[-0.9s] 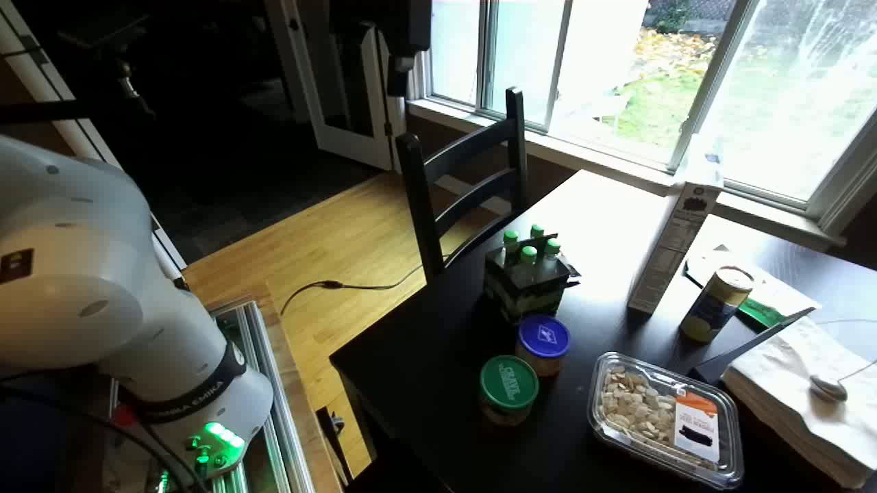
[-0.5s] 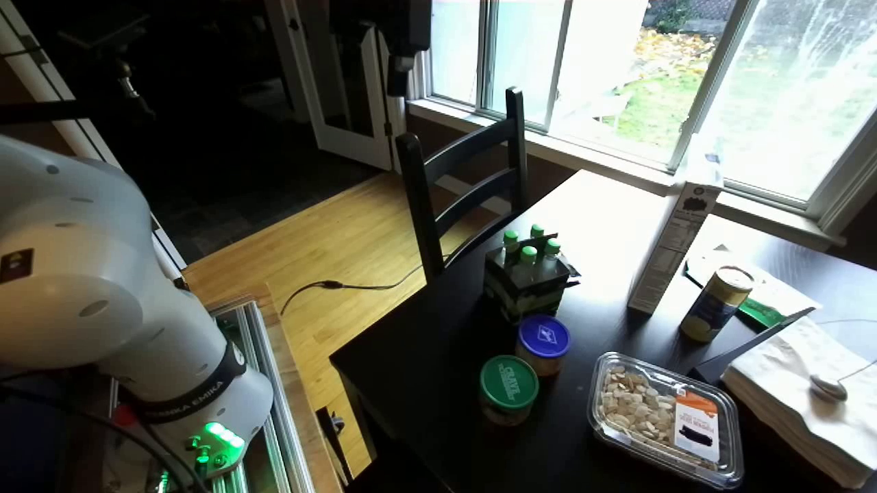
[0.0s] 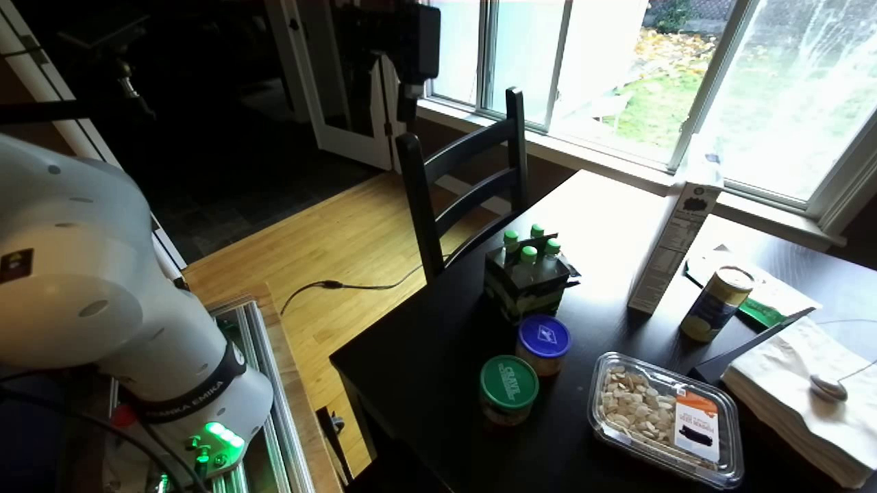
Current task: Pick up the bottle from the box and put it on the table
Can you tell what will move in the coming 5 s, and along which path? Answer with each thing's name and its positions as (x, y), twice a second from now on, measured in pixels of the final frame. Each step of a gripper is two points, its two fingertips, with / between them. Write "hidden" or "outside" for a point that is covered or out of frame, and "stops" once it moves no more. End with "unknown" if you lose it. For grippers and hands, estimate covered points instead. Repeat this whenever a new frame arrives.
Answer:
gripper: (407, 120)/(367, 107) (454, 178)/(422, 162) (469, 198)/(440, 175) (458, 232)/(427, 208) (459, 235)/(425, 211) (494, 245)/(451, 224) (507, 237)/(460, 222) (519, 234)/(482, 227) (515, 237)/(489, 233) (522, 237)/(495, 233) (520, 237)/(503, 235)

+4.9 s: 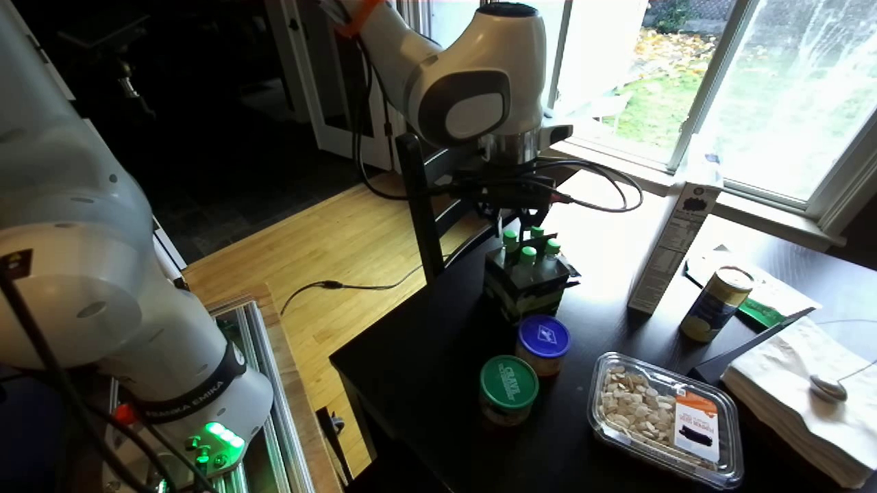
small bottle with green cap: (507, 268) (507, 268) (507, 267) (514, 249) (526, 219) (539, 188) (535, 185) (525, 199) (518, 217) (517, 223) (516, 229)
gripper: (522, 238)/(499, 234) (521, 235)/(502, 233) (522, 237)/(500, 235) (518, 241)/(504, 239) (536, 210)/(520, 207) (557, 155)/(541, 153) (551, 144)/(536, 141) (539, 173)/(525, 169) (531, 193)/(518, 189) (528, 206)/(516, 202) (527, 209)/(515, 206)

